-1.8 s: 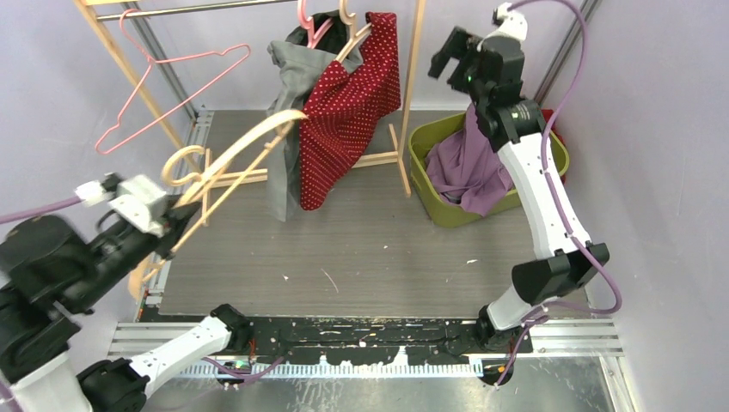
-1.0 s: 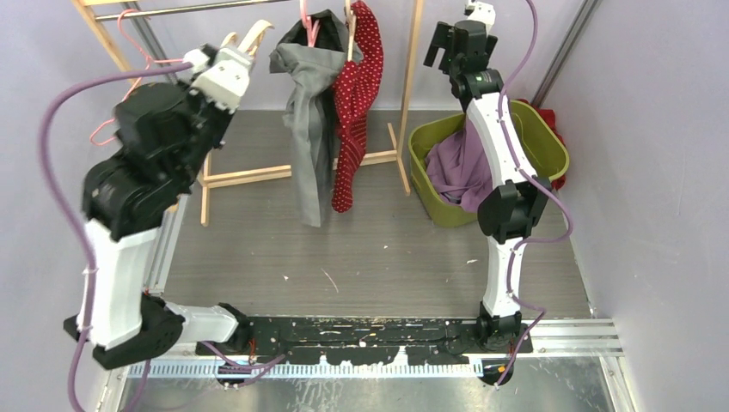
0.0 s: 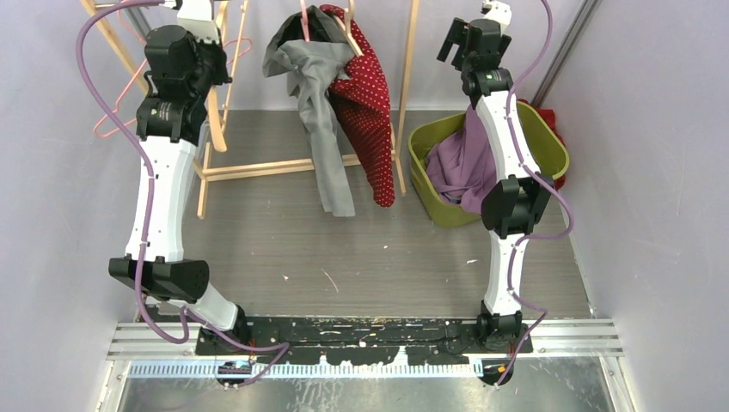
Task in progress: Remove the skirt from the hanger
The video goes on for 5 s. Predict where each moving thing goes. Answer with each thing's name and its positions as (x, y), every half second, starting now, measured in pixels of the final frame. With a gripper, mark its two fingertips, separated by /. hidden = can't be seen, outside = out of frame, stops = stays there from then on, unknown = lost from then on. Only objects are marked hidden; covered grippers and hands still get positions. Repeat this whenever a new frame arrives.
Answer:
grey pleated skirt: (317, 102) (319, 100) (319, 98) (319, 99) (318, 102) (318, 99) (318, 102) (319, 101) (322, 102) (311, 90) (298, 78)
thick pink plastic hanger: (305, 25) (304, 25) (304, 24) (304, 23) (304, 23) (304, 23) (304, 23) (304, 23) (304, 21) (300, 16) (292, 17)
bare cream hanger: (222, 71) (223, 66) (222, 63) (221, 60) (220, 62) (208, 77) (205, 68) (185, 66) (201, 62) (220, 59) (205, 68)
robot's left gripper: (218, 54)/(222, 54) (217, 52)/(221, 52) (227, 44)/(231, 43) (213, 53)/(218, 53) (194, 73)/(227, 72) (138, 83)/(186, 81) (211, 40)/(235, 39) (289, 59)/(308, 58) (305, 61)/(325, 60) (300, 74)/(321, 71) (302, 72)/(305, 73)
robot's right gripper: (448, 48)/(480, 59) (452, 51)/(483, 63) (454, 53)/(484, 65) (455, 53)/(485, 66) (451, 65)/(481, 77) (451, 70)/(481, 82) (455, 73)/(486, 86) stops

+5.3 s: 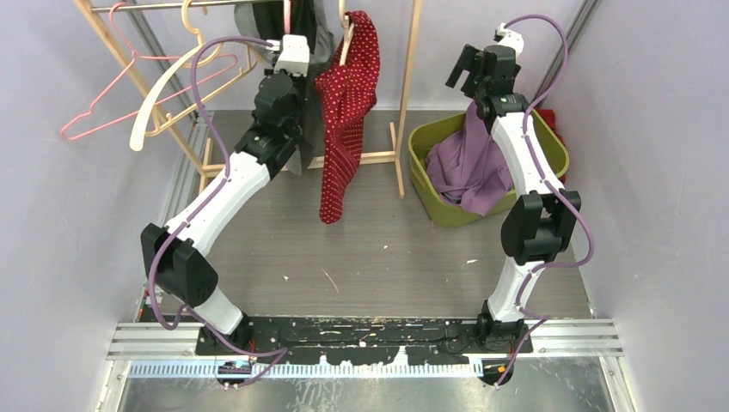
grey pleated skirt: (289, 71) (275, 71) (268, 96) (260, 154) (261, 220) (276, 244) (291, 251) (294, 254) (295, 254) (305, 244) (320, 211)
thick pink plastic hanger: (287, 18) (276, 25) (265, 54) (248, 109) (256, 176) (267, 213) (279, 226) (283, 229) (285, 228) (287, 215) (285, 196)
bare cream hanger: (194, 75) (207, 71) (207, 67) (219, 64) (216, 62) (215, 59) (222, 70) (226, 71) (228, 71) (229, 69) (239, 62)
pink wire hanger: (141, 80) (157, 74) (157, 73) (161, 74) (164, 76) (163, 75) (160, 77) (156, 80) (159, 79) (171, 75) (170, 75)
red polka-dot garment: (346, 108) (345, 104) (346, 105) (345, 106) (349, 98) (355, 99) (359, 94) stops
robot's left gripper: (284, 71)/(287, 71) (267, 55)/(269, 55) (265, 109)/(268, 110) (229, 168)/(232, 169) (229, 234)/(231, 235) (240, 262)/(242, 264) (251, 272)/(252, 274) (254, 271)/(255, 273) (254, 264)/(255, 266) (250, 228)/(266, 250) (231, 203)/(256, 233)
robot's right gripper: (455, 75)/(486, 87) (456, 76)/(487, 88) (455, 82)/(486, 93) (433, 100)/(467, 105) (387, 144)/(422, 129) (362, 197)/(387, 163) (349, 209)/(365, 168) (339, 230)/(347, 190) (337, 226)/(339, 217) (348, 212)/(348, 207) (352, 194)/(353, 189)

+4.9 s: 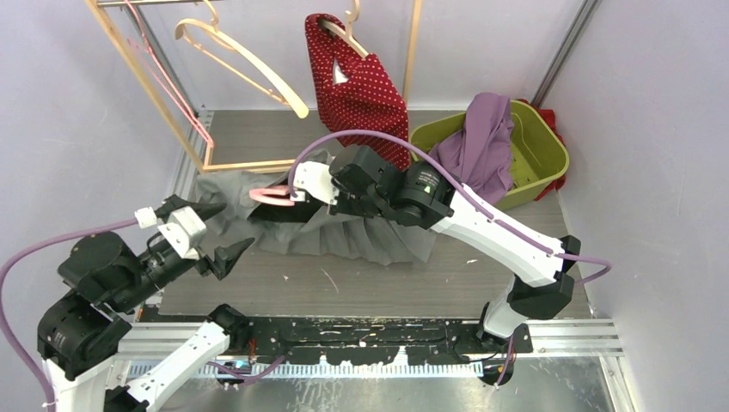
grey pleated skirt: (319, 212) (325, 207) (325, 207) (326, 205) (328, 205) (327, 203) (332, 211) (337, 213) (343, 213) (353, 214) (356, 218)
thick pink plastic hanger: (285, 197) (285, 191) (285, 189) (287, 182) (287, 167) (288, 170) (290, 185) (292, 178) (294, 177) (301, 177) (304, 181)
bare cream hanger: (239, 61) (235, 64) (234, 64) (239, 63) (230, 70) (232, 69) (229, 71) (229, 71) (229, 71) (222, 73) (221, 73)
red polka-dot garment: (358, 91) (358, 87) (357, 86) (353, 80) stops
robot's left gripper: (232, 205)/(257, 234) (249, 209)/(266, 241) (276, 203)/(291, 229) (255, 183)/(277, 203) (251, 155)/(252, 155) (252, 126)/(258, 129) (218, 144)/(241, 160) (246, 183)/(259, 201) (284, 193)/(291, 212) (296, 196)/(302, 212) (294, 184)/(301, 200)
robot's right gripper: (351, 196)/(352, 191) (353, 192)/(354, 187) (354, 191)/(355, 186) (357, 188)/(358, 183) (355, 192)/(357, 187) (358, 199)/(360, 194) (360, 204)/(361, 199) (360, 201)/(361, 197) (361, 203)/(362, 199) (371, 201)/(372, 196) (373, 207)/(374, 202)

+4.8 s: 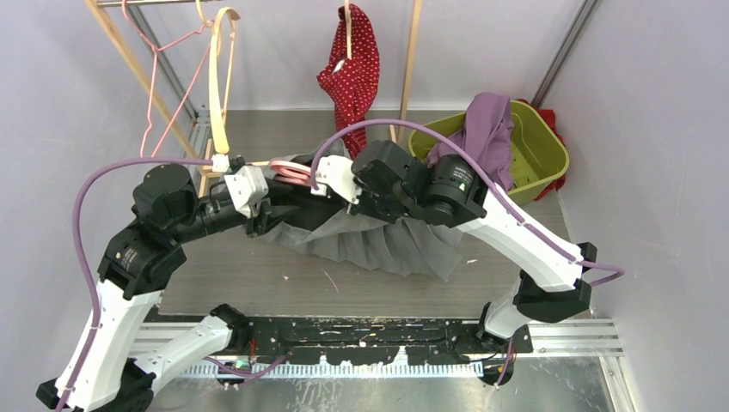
grey pleated skirt: (357, 216) (354, 221) (349, 219) (352, 221) (353, 227) (364, 222) (364, 222) (349, 202) (330, 194) (322, 188) (324, 182)
thick pink plastic hanger: (303, 178) (306, 186) (308, 188) (308, 189) (305, 191) (304, 191) (305, 177) (306, 157) (297, 158) (296, 155) (297, 152)
robot's left gripper: (296, 189)/(303, 205) (294, 179)/(301, 195) (305, 180)/(311, 197) (312, 188)/(316, 201) (311, 198)/(314, 209) (309, 208)/(310, 209) (308, 197)/(309, 198) (305, 182)/(306, 183) (288, 181)/(289, 182) stops
robot's right gripper: (371, 204)/(373, 199) (375, 212)/(376, 207) (375, 211)/(376, 206) (378, 207)/(379, 202) (379, 203)/(379, 198) (381, 195)/(382, 190) (375, 184)/(379, 167) (351, 178)/(373, 137) (358, 130)/(393, 100) (353, 124)/(356, 122) (352, 116)/(353, 116)

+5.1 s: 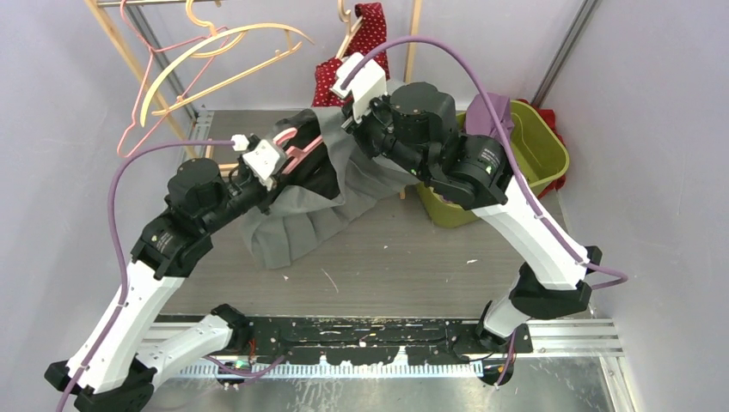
grey pleated skirt: (325, 180) (337, 158) (323, 142) (307, 143) (303, 177) (300, 217) (305, 235) (306, 237) (312, 236) (341, 231) (352, 239)
thick pink plastic hanger: (297, 151) (313, 115) (293, 106) (271, 111) (280, 130) (285, 162) (286, 181) (285, 185) (287, 186) (295, 175) (309, 177)
red polka-dot garment: (353, 77) (355, 81) (364, 84) (375, 80) (366, 80) (354, 84) (356, 77) (359, 80) (364, 85) (364, 86) (367, 92)
robot's left gripper: (291, 172)/(292, 173) (311, 130)/(312, 131) (296, 126)/(298, 127) (273, 133)/(274, 134) (286, 143)/(287, 145) (286, 195)/(287, 196) (289, 208)/(289, 210) (286, 209)/(286, 211) (271, 188)/(283, 210) (267, 174)/(283, 200) (281, 177)/(287, 191)
robot's right gripper: (346, 119)/(346, 119) (299, 150)/(299, 150) (318, 150)/(318, 150) (326, 140)/(356, 108) (324, 162)/(354, 118) (337, 166)/(362, 123) (327, 203)/(341, 158) (333, 201)/(334, 196) (338, 201)/(339, 196) (344, 197)/(345, 192) (364, 200)/(365, 195)

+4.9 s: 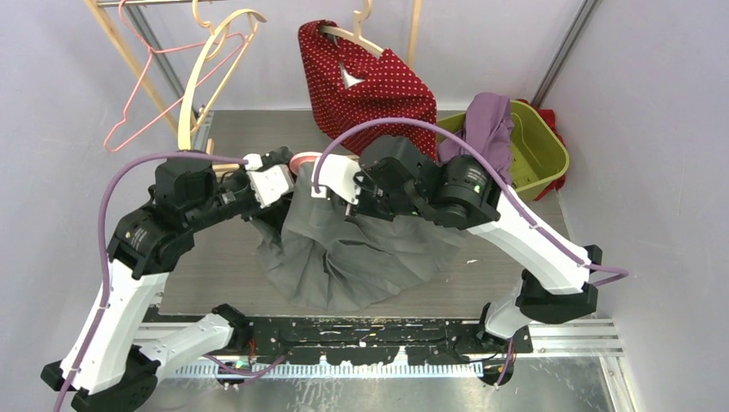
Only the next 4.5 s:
grey pleated skirt: (351, 239) (359, 240) (360, 242) (356, 241) (324, 221) (295, 204) (295, 198) (344, 168) (360, 192) (375, 219)
thick pink plastic hanger: (308, 176) (317, 181) (319, 184) (322, 179) (313, 164) (305, 149) (306, 138) (315, 110) (337, 142) (349, 164)
red polka-dot garment: (367, 93) (365, 88) (363, 87) (362, 85) (359, 79) (357, 72) (358, 71) (367, 77) (366, 86) (365, 87)
robot's left gripper: (278, 176)/(284, 190) (304, 187)/(309, 212) (327, 208)/(328, 230) (325, 198)/(329, 213) (292, 161)/(302, 175) (292, 167)/(301, 184) (279, 160)/(287, 180) (287, 174)/(292, 197) (303, 157)/(308, 176) (313, 169)/(316, 189)
robot's right gripper: (361, 200)/(362, 195) (370, 203)/(371, 198) (373, 207)/(374, 202) (375, 206)/(376, 201) (353, 171)/(354, 167) (348, 150)/(349, 145) (346, 138)/(349, 133) (364, 135)/(366, 131) (395, 161)/(397, 156) (394, 186)/(395, 181)

